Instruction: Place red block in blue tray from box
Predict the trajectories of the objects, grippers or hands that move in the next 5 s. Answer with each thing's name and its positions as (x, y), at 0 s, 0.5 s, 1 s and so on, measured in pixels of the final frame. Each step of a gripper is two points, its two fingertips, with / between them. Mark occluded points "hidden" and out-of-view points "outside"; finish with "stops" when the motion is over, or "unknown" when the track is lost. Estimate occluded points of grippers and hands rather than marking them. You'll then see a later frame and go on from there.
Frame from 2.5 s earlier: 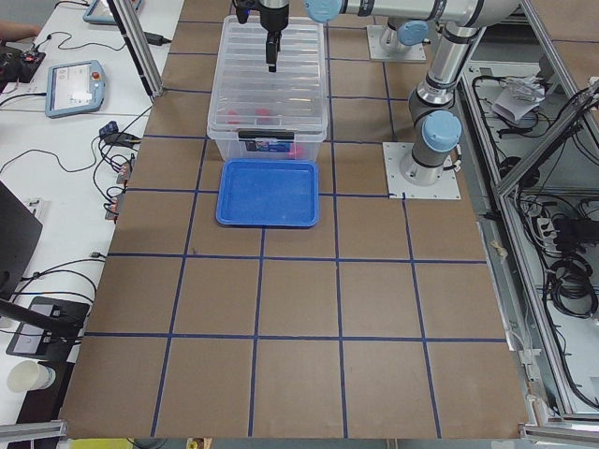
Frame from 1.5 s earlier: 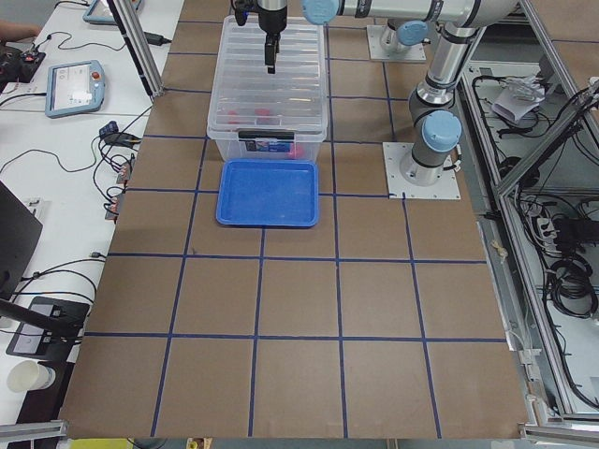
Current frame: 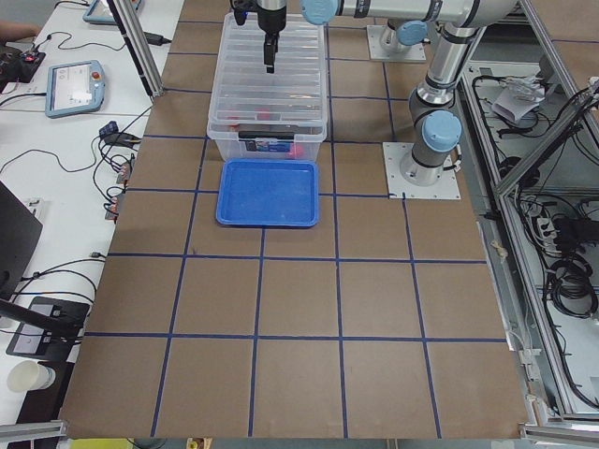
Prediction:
clear plastic box lid: (271, 67) (272, 50) (273, 41) (274, 35) stops
robot's left gripper: (271, 74)/(274, 55) (273, 72)/(276, 53) (273, 73)/(276, 54) (270, 77)/(273, 59) (263, 96)/(264, 77) (261, 118)/(261, 99) (263, 129)/(261, 111) (263, 138)/(261, 121) (263, 146)/(261, 128) (261, 144)/(261, 136) (255, 136)/(255, 129)
robot's right gripper: (273, 20)/(275, 5) (275, 10)/outside outside outside outside outside outside outside stops

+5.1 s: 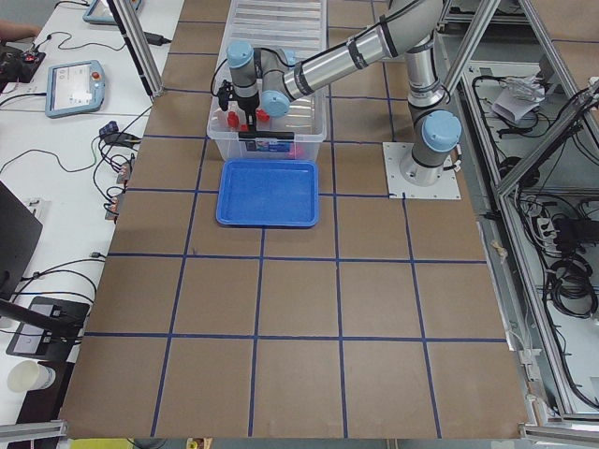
clear plastic box lid: (274, 32) (274, 32) (274, 32) (274, 32) (274, 32) (274, 32) (274, 32) (274, 33) (274, 35) (273, 38) (273, 47)
red block: (249, 128) (250, 135) (252, 141) (253, 149) (256, 170) (261, 186) (264, 191) stops
robot's left gripper: (254, 133)/(253, 126) (252, 110)/(251, 103) (254, 113)/(254, 106) (257, 158)/(258, 149) (260, 185)/(262, 177) (261, 190)/(263, 180) (260, 169)/(265, 150) (264, 102)/(269, 83) (279, 66)/(281, 49) (273, 72)/(272, 52) (275, 69)/(275, 51)
robot's right gripper: outside outside outside outside outside outside outside outside outside outside (280, 4)/outside

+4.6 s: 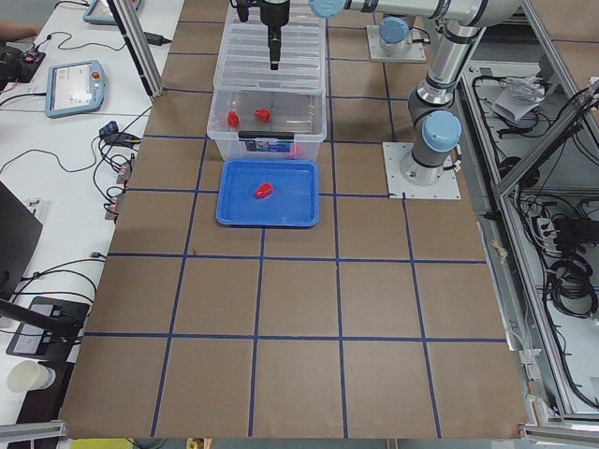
clear plastic box lid: (273, 38) (272, 50) (271, 62) (271, 70) stops
robot's right gripper: outside (279, 8)/outside (277, 17)/(278, 4) (271, 7)/outside outside stops

